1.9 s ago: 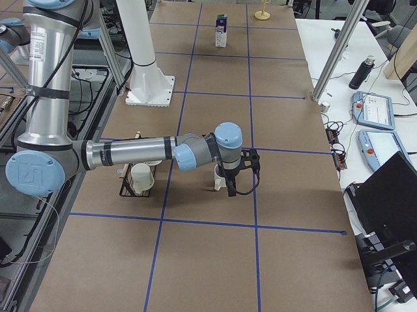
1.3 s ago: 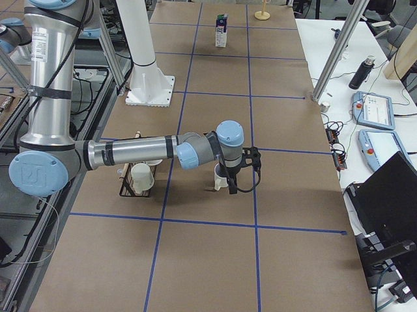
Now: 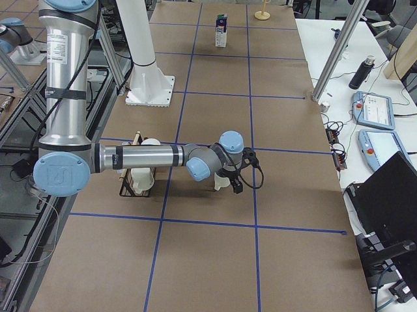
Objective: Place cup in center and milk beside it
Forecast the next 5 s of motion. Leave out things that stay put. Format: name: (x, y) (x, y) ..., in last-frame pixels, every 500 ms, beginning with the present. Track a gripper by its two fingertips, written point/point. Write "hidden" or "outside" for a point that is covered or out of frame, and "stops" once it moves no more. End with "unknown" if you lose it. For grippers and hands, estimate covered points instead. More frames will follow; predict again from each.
white cup: (222, 177) (223, 178) (226, 155) (228, 133) (229, 116) (230, 98) (230, 90) stops
robot's left gripper: outside outside outside outside outside outside outside outside outside outside/(245, 4) (236, 4)/(245, 7)
robot's right gripper: (226, 175)/(235, 191) (229, 179)/(233, 186) (234, 166)/(235, 167) (236, 125)/(236, 126) (235, 92)/(236, 92) (235, 91)/(235, 91) (233, 90)/(233, 90) (231, 88)/(232, 91) (229, 77)/(233, 88) (232, 81)/(235, 93) (234, 94)/(236, 106)

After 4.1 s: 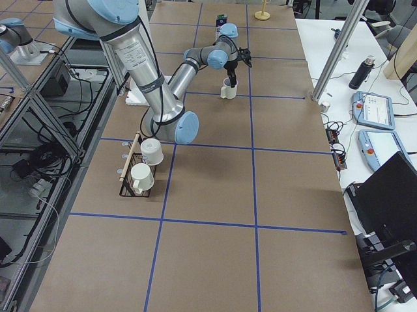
robot's left gripper: outside (240, 2)/(246, 6) (234, 5)/(245, 7) (230, 10)/(241, 11) (225, 6)/(235, 8) (222, 6)/(232, 8) (220, 11)/(231, 13) (218, 15)/(229, 17) (216, 17)/(227, 19) stops
robot's right gripper: (229, 76)/(232, 88) (233, 85)/(236, 97) (234, 96)/(236, 108) (235, 101)/(237, 113) (235, 103)/(237, 115) (235, 103)/(237, 115) stops

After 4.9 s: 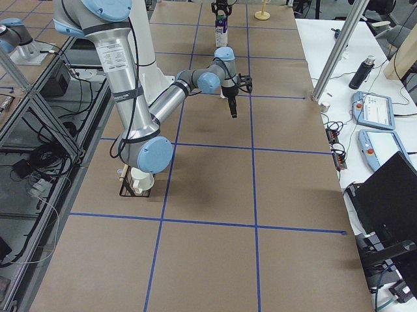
blue and white milk carton: (222, 31) (228, 37) (235, 43) (235, 52) (236, 61) (235, 65) (235, 67) stops
robot's left gripper: (216, 20)/(225, 21) (223, 21)/(232, 22) (229, 31)/(239, 33) (231, 44)/(241, 46) (231, 49)/(242, 51) (229, 54)/(240, 56) (229, 55)/(239, 58) (229, 56)/(239, 58) (227, 53)/(241, 56) (226, 47)/(240, 49) (236, 30)/(249, 32)
robot's right gripper: (233, 106)/(235, 117) (232, 107)/(234, 119) (233, 115)/(235, 127) (235, 134)/(238, 149) (233, 142)/(237, 157) (232, 143)/(236, 159) (232, 143)/(236, 159) (232, 143)/(236, 159) (232, 143)/(236, 158) (234, 142)/(238, 157) (237, 146)/(240, 162)

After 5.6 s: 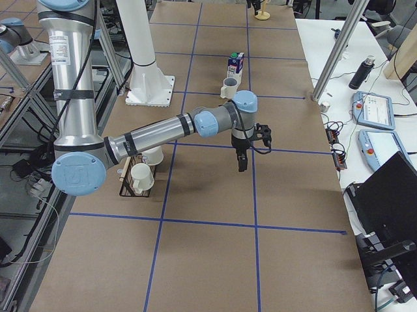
robot's left gripper: (248, 9)/(254, 16) outside/(248, 1) outside outside outside outside outside outside outside outside outside
robot's right gripper: (238, 154)/(241, 171) (240, 156)/(244, 173) (239, 160)/(243, 178) (242, 164)/(245, 183) (239, 170)/(242, 190) (236, 175)/(237, 194) (235, 175)/(237, 195) (231, 179)/(232, 199) (231, 179)/(232, 199) (231, 178)/(232, 199) (232, 176)/(233, 196)

